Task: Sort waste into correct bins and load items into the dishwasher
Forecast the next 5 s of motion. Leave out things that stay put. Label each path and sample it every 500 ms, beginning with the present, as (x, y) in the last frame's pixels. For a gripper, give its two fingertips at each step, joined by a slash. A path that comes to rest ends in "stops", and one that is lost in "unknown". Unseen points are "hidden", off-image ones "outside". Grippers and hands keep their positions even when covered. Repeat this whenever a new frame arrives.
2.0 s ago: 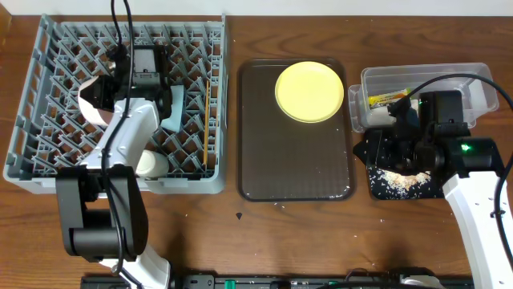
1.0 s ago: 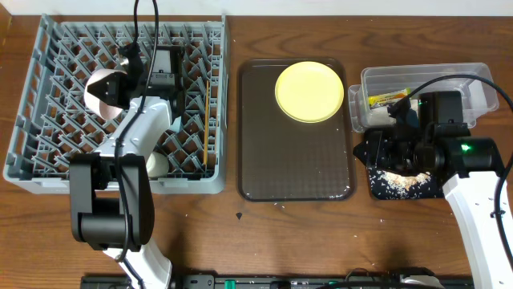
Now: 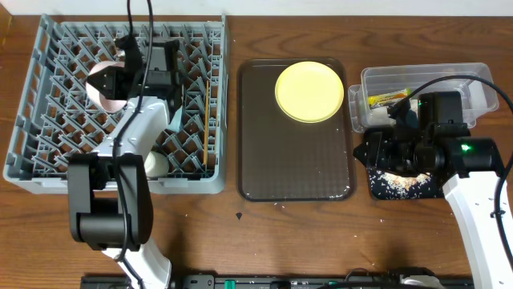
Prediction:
pink bowl: (108, 87) (107, 88) (116, 95) (122, 98) (123, 103) (126, 118) (127, 119) (127, 118) (125, 111) stops
robot's left gripper: (89, 81)/(92, 81) (90, 86)/(92, 87) (96, 93)/(102, 94) (106, 88)/(119, 94) (119, 68)/(144, 70) (131, 78)/(160, 82) (74, 116)/(104, 97) (107, 130)/(115, 122) (100, 130)/(101, 129) (90, 138)/(112, 120) (116, 132)/(118, 130)

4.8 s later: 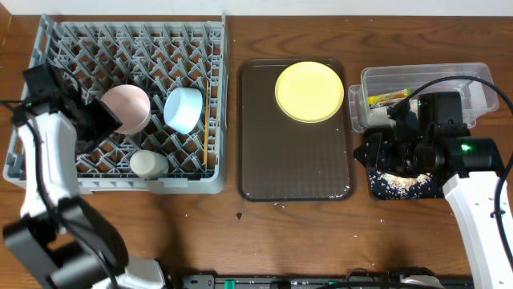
pink bowl: (125, 109) (126, 110) hidden (93, 98) (103, 104) (109, 105) (119, 106) (130, 112) (135, 114) hidden (137, 115)
robot's left gripper: (103, 136)/(118, 123) (101, 130)/(102, 129) (73, 89)/(75, 89) (80, 91)/(82, 91) (90, 102)/(91, 102) (100, 96)/(104, 96) (109, 90)/(116, 91) (117, 81)/(134, 83) (101, 73)/(131, 76) (179, 101)/(209, 98) (201, 146)/(232, 148)
robot's right gripper: (355, 153)/(372, 158) (355, 153)/(372, 158) (355, 151)/(372, 156) (355, 151)/(372, 156) (355, 151)/(372, 156) (355, 150)/(372, 155) (355, 150)/(372, 155) (355, 150)/(372, 155) (355, 149)/(372, 155) (345, 129)/(357, 131) (306, 118)/(319, 126)

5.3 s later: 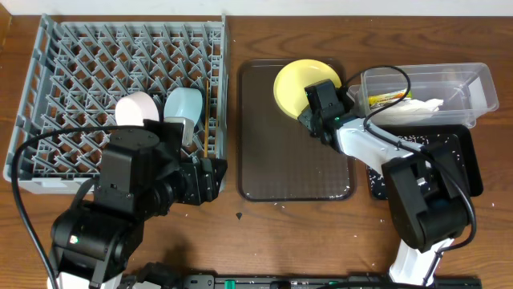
yellow plate: (308, 90) (296, 116) (296, 124) (287, 140) (249, 139) (192, 128) (135, 117) (113, 113) stops
robot's left gripper: (194, 160)/(225, 164) (183, 159)/(224, 162) (219, 135)/(256, 140) (253, 139)/(256, 139) (210, 139)/(213, 140) (87, 99)/(91, 99) (73, 91)/(77, 92) (65, 84)/(102, 95) (89, 90)/(139, 89) (144, 125)/(189, 128) (146, 124)/(190, 128)
robot's right gripper: (310, 116)/(315, 121) (327, 128)/(327, 128) (333, 116)/(333, 116) (323, 120)/(323, 120) (317, 128)/(330, 121) (329, 121)/(346, 118) (332, 120)/(349, 118) (332, 120)/(350, 117) (339, 119)/(359, 115) (338, 139)/(376, 124) (343, 147)/(383, 133)

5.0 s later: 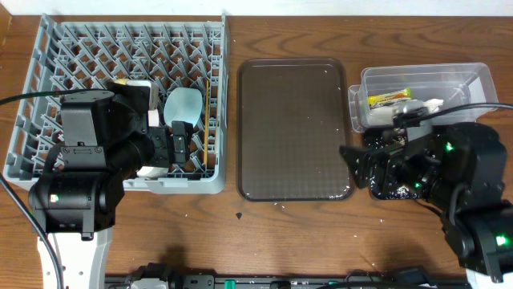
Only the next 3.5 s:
robot's left gripper: (146, 124)/(190, 128) (146, 124)/(191, 128) (146, 124)/(191, 128) (146, 124)/(191, 128) (143, 126)/(189, 130) (118, 152)/(167, 152) (130, 162)/(173, 160) (140, 165)/(180, 163)
robot's right gripper: (343, 147)/(383, 133) (373, 165)/(423, 151) (360, 170)/(405, 157) stops

